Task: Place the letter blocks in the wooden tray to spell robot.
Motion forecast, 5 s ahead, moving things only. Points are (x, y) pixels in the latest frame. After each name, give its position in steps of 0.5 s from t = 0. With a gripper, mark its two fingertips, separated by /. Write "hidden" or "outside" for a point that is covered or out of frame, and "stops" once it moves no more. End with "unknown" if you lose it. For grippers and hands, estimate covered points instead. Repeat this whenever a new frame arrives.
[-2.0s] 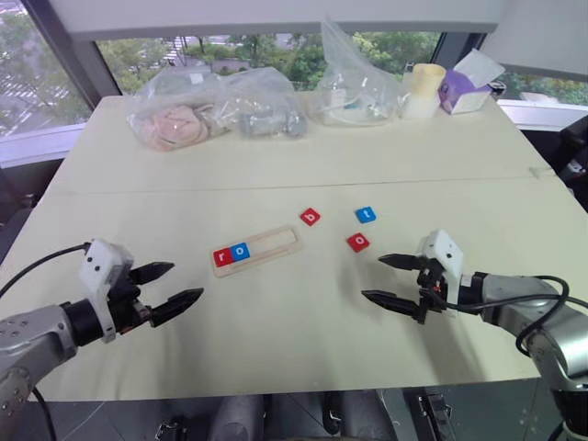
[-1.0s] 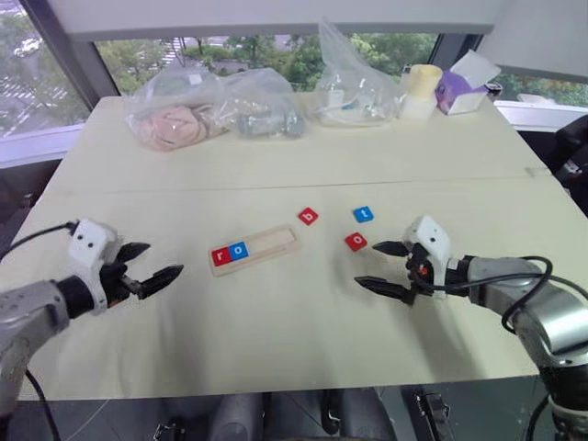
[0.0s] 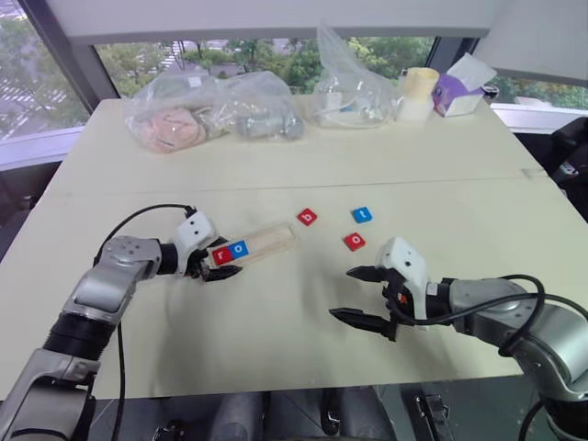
wooden tray: (254, 248) (253, 258) (275, 285) (271, 285) (260, 286) (256, 285) (259, 285) (252, 285) stops
red letter r block: (221, 255) (223, 266) (241, 280) (239, 279) (227, 282) (223, 283) (226, 281) (219, 283) stops
blue letter o block: (238, 249) (242, 260) (260, 280) (258, 280) (247, 283) (243, 282) (246, 281) (239, 282) stops
red letter b block: (307, 217) (304, 218) (311, 218) (309, 218) (297, 216) (311, 213) (361, 205) (367, 260) (370, 275) (368, 277) (361, 277)
red letter o block: (354, 242) (352, 243) (358, 243) (356, 243) (345, 241) (341, 239) (345, 240) (336, 238) stops
blue letter t block: (361, 215) (359, 215) (367, 217) (364, 216) (352, 213) (347, 212) (351, 213) (342, 211) stops
left gripper: (229, 241)/(243, 268) (230, 252)/(239, 281) (253, 267)/(250, 302) (253, 266)/(250, 303) (204, 225)/(223, 253) (196, 231)/(221, 258) (220, 234)/(244, 263) (239, 232)/(261, 262) (238, 243)/(258, 275) (228, 258)/(241, 296) (223, 268)/(233, 309)
right gripper: (345, 273)/(329, 311) (356, 272)/(339, 309) (365, 279)/(348, 315) (365, 278)/(346, 314) (326, 221)/(302, 241) (323, 206)/(304, 223) (371, 203)/(355, 212) (374, 254)/(360, 264) (381, 264)/(355, 279) (396, 265)/(373, 283) (382, 267)/(370, 282)

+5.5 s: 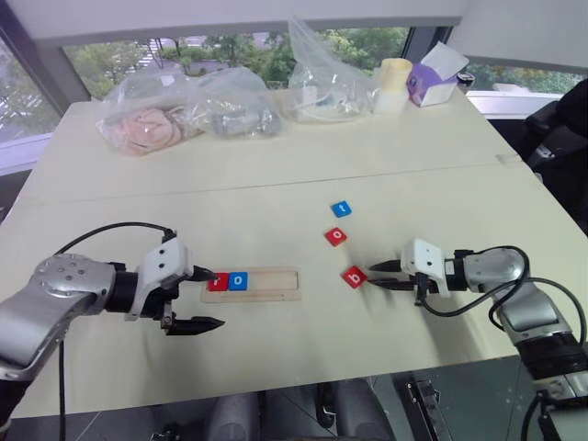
red letter b block: (354, 277) (352, 276) (330, 271) (303, 264) (273, 265) (260, 271) (249, 276) (249, 279) stops
red letter o block: (335, 236) (334, 236) (332, 236) (330, 235) (327, 234) (325, 234) (325, 234) (326, 234) (324, 234) (319, 231) (315, 228)
blue letter t block: (341, 209) (338, 209) (338, 208) (335, 208) (333, 207) (331, 207) stops
left gripper: (219, 277)/(225, 322) (219, 277)/(226, 322) (207, 278)/(216, 323) (194, 276)/(204, 321) (180, 269)/(193, 313) (179, 280)/(190, 323) (181, 273)/(196, 316) (185, 271)/(199, 313) (239, 246)/(258, 284) (252, 238)/(273, 273) (248, 243)/(269, 277)
right gripper: (367, 268)/(367, 281) (350, 263)/(358, 293) (325, 263)/(336, 291) (299, 254)/(304, 279) (271, 253)/(270, 275) (259, 260)/(256, 282) (248, 265)/(245, 287) (249, 230)/(240, 267) (331, 223)/(308, 246) (338, 227)/(314, 245) (328, 227)/(309, 242)

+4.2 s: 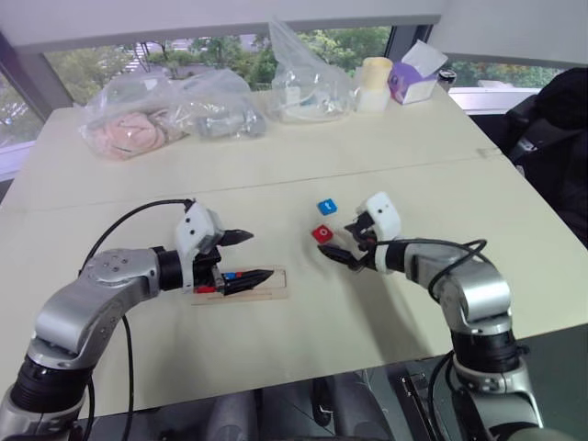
red letter o block: (322, 233) (317, 230) (313, 227) (313, 227) (315, 228) (338, 255) (351, 273) (349, 276) (351, 276) (316, 271) (272, 266)
left gripper: (254, 235)/(275, 271) (250, 240)/(271, 275) (246, 244)/(267, 278) (244, 246)/(264, 279) (241, 247)/(262, 281) (249, 239)/(268, 275) (252, 241)/(268, 281) (256, 254)/(264, 300) (258, 266)/(264, 316) (235, 269)/(243, 318) (208, 270)/(217, 318)
right gripper: (344, 227)/(317, 246) (334, 227)/(312, 243) (324, 227)/(307, 241) (321, 218)/(303, 238) (316, 218)/(303, 234) (339, 246)/(325, 255) (359, 237)/(336, 254) (368, 239)/(360, 279) (351, 252)/(361, 294) (315, 253)/(320, 285) (277, 254)/(273, 276)

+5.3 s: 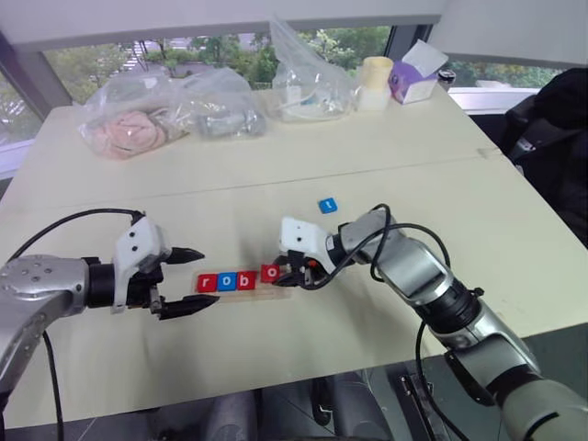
blue letter t block: (328, 205) (328, 205) (328, 205) (328, 205) (328, 205) (328, 205) (328, 205) (328, 205) (326, 205) (327, 213) (332, 234)
left gripper: (205, 256)/(220, 298) (201, 267)/(215, 310) (206, 267)/(220, 311) (208, 266)/(221, 306) (208, 263)/(223, 303) (208, 261)/(223, 301) (213, 262)/(229, 300) (224, 235)/(243, 273) (235, 209)/(255, 245) (232, 226)/(250, 261) (240, 230)/(255, 267)
right gripper: (275, 261)/(271, 283) (274, 261)/(270, 283) (270, 266)/(266, 288) (267, 255)/(262, 298) (264, 252)/(261, 295) (265, 250)/(261, 293) (259, 242)/(256, 285) (289, 211)/(275, 247) (341, 186)/(315, 206) (330, 205)/(313, 218) (337, 227)/(321, 235)

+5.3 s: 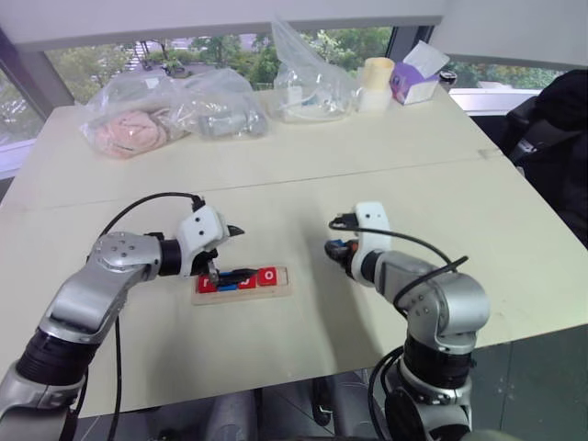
blue letter t block: (335, 246) (320, 260) (319, 263) (319, 260) (314, 255) (301, 261) (292, 271) (283, 275) (278, 276) stops
left gripper: (245, 232)/(259, 270) (241, 235)/(253, 273) (244, 241)/(253, 285) (246, 240)/(254, 285) (234, 240)/(242, 283) (217, 249)/(225, 291) (225, 257)/(236, 300) (226, 255)/(238, 297) (225, 253)/(239, 293) (227, 252)/(240, 292) (226, 248)/(239, 289)
right gripper: (341, 241)/(325, 245) (348, 229)/(329, 251) (340, 235)/(325, 271) (326, 249)/(316, 276) (319, 247)/(312, 266) (304, 250)/(301, 271) (294, 261)/(293, 281) (285, 264)/(284, 285) (279, 265)/(278, 286) (273, 249)/(271, 286) (290, 223)/(282, 262)

